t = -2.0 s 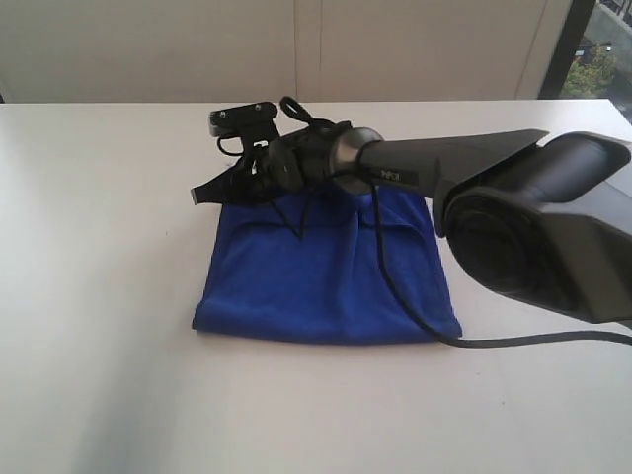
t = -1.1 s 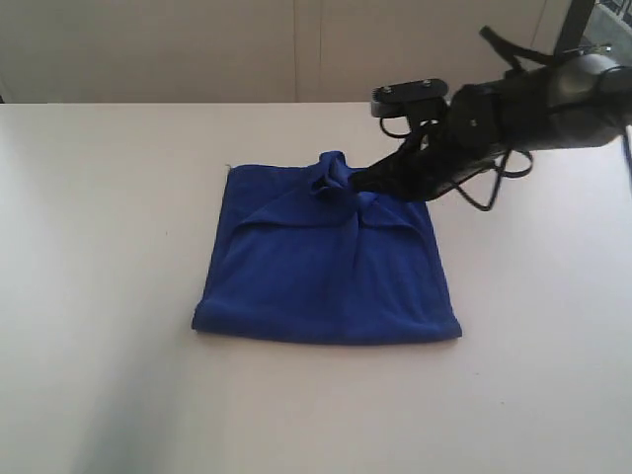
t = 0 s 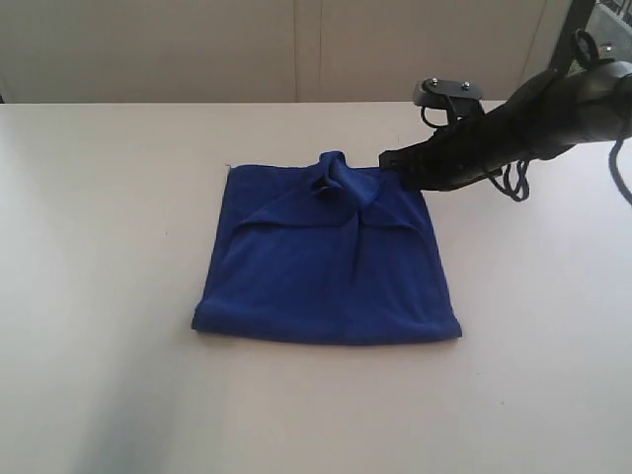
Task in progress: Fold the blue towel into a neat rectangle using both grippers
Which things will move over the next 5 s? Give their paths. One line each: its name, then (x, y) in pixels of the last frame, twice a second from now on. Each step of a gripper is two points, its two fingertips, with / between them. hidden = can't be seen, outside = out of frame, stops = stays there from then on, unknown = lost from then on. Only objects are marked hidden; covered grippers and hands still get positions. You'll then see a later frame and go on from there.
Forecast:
robot's left gripper: outside outside outside outside outside outside outside outside outside outside (19, 195)/(23, 195)
robot's right gripper: (403, 185)/(403, 185) (387, 168)/(388, 169) (379, 167)/(392, 170) (373, 176)/(387, 178) (368, 177)/(381, 179) (376, 177)/(378, 178) (372, 152)/(373, 152) (379, 154)/(379, 154) (394, 172)/(395, 172) (416, 180)/(417, 180) (420, 181)/(421, 181)

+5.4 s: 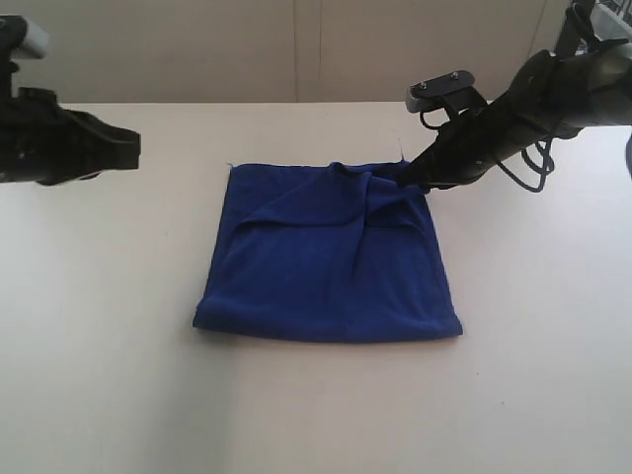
robot's left gripper: (135, 141)/(138, 141) (204, 169)/(207, 170) (125, 129)/(128, 129) (261, 158)/(264, 158) (350, 200)/(353, 201) (342, 180)/(372, 192) (347, 183)/(377, 195) (348, 191)/(378, 203) (341, 177)/(370, 190) (347, 189)/(377, 201) (349, 198)/(377, 210)
robot's right gripper: (420, 183)/(420, 183) (420, 184)/(420, 184) (420, 184)/(420, 183) (420, 184)/(420, 184) (431, 170)/(432, 170) stops

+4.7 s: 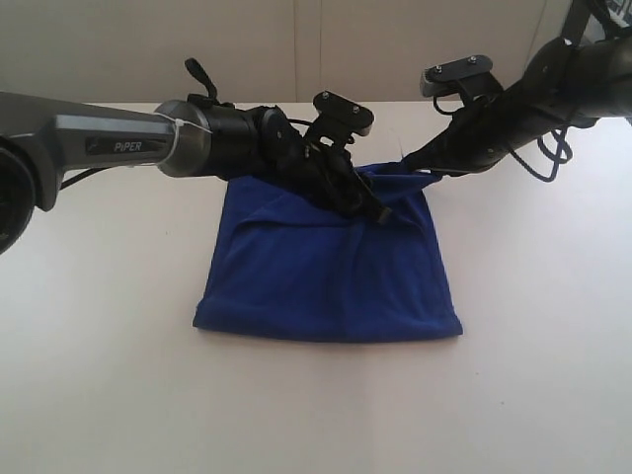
blue towel: (329, 257) (329, 257) (329, 257) (329, 257) (329, 256) (328, 250) (326, 243) (329, 238) (331, 237) (328, 249) (332, 268)
robot's left gripper: (350, 190)/(380, 203) (353, 200)/(373, 208) (349, 195)/(376, 207) (354, 200)/(367, 206) (363, 185)/(366, 187) (280, 152)/(283, 153) (240, 136)/(243, 137) (232, 150)/(236, 152) (179, 168)/(183, 171) (126, 196)/(131, 199) (135, 187)/(139, 190)
robot's right gripper: (432, 170)/(433, 170) (432, 170)/(433, 170) (432, 170)/(433, 170) (432, 169)/(433, 169) (432, 168)/(433, 168) (433, 166)/(433, 166) (439, 164)/(440, 164) (451, 147)/(451, 147) (502, 120)/(503, 120) (540, 105)/(541, 104) (546, 135)/(547, 134)

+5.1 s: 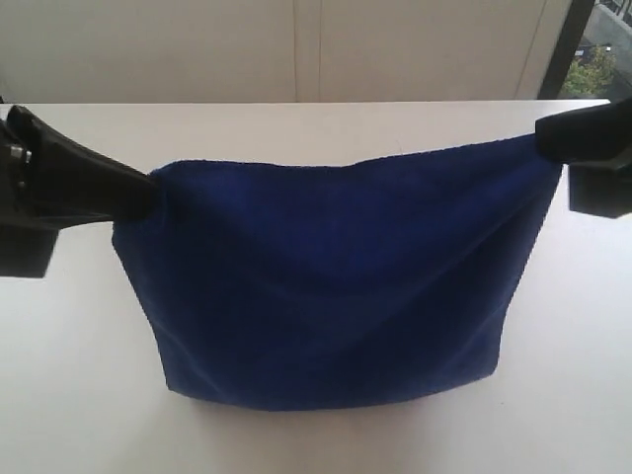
blue towel: (333, 273) (338, 248) (334, 229) (337, 238) (333, 238) (323, 224) (333, 216) stops
robot's left gripper: (141, 188)/(146, 191) (156, 155)/(160, 157) (150, 103)/(155, 105) (192, 141)/(197, 143) (203, 108)/(208, 110) (194, 114)/(199, 116) (207, 108)/(211, 109) (210, 85)/(215, 86) (215, 93)/(219, 94) (227, 91)/(231, 93) (209, 86)/(213, 87)
robot's right gripper: (541, 136)/(542, 136) (543, 94)/(544, 94) (538, 46)/(539, 45) (494, 97)/(495, 97) (484, 84)/(485, 83) (478, 85)/(479, 85) (478, 61)/(479, 61) (471, 56)/(472, 56) (459, 67)/(460, 67) (467, 74)/(467, 74) (459, 69)/(460, 69)

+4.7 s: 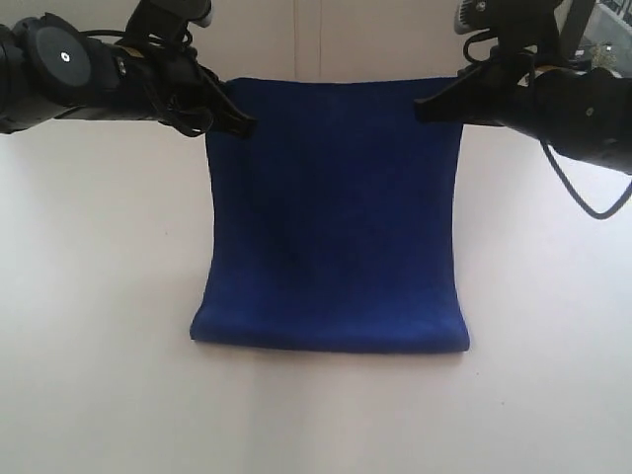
blue towel: (332, 218) (327, 219) (326, 215) (327, 223) (326, 235) (326, 238) (326, 242) (327, 244) (327, 250) (327, 256) (327, 259)
robot's left gripper: (224, 90)/(228, 91) (209, 90)/(214, 92) (216, 87)/(220, 88) (218, 101)/(222, 102) (218, 125)/(222, 126) (223, 127)/(227, 128) (225, 136)/(228, 137) (224, 132)/(229, 134) (204, 124)/(245, 137) (182, 119)/(198, 122) (209, 111)/(211, 111)
robot's right gripper: (462, 79)/(463, 79) (454, 87)/(455, 87) (453, 80)/(454, 79) (451, 95)/(451, 95) (441, 107)/(442, 107) (434, 116)/(435, 116) (434, 126)/(435, 125) (433, 125)/(435, 124) (430, 125)/(450, 119) (418, 119)/(421, 118) (422, 128)/(422, 128)

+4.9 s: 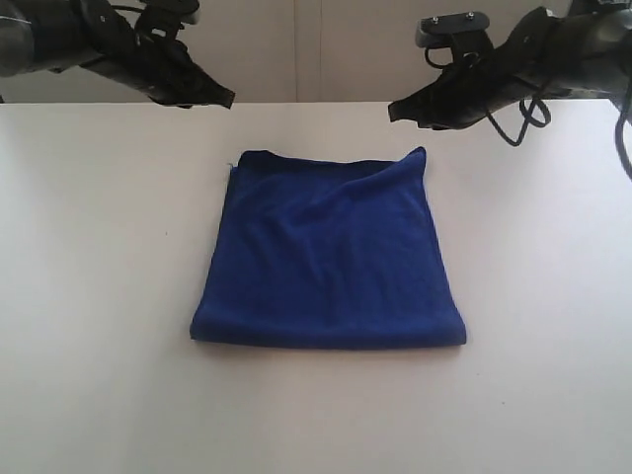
robot's left gripper: (208, 95)/(210, 96) (237, 141)/(240, 141) (249, 146)/(251, 146) (254, 149)/(256, 149) (267, 148)/(270, 148) (243, 142)/(267, 151) (250, 142)/(253, 143) (233, 138)/(236, 139) (232, 140)/(235, 141) (217, 134)/(249, 145) (234, 140)/(259, 149)
robot's right gripper: (420, 121)/(420, 121) (430, 157)/(430, 157) (424, 184)/(424, 184) (406, 196)/(407, 196) (406, 204)/(406, 204) (406, 203)/(406, 203) (406, 202)/(406, 202) (406, 200)/(407, 200) (407, 200)/(407, 200) (407, 200)/(407, 200) (417, 133)/(417, 133)

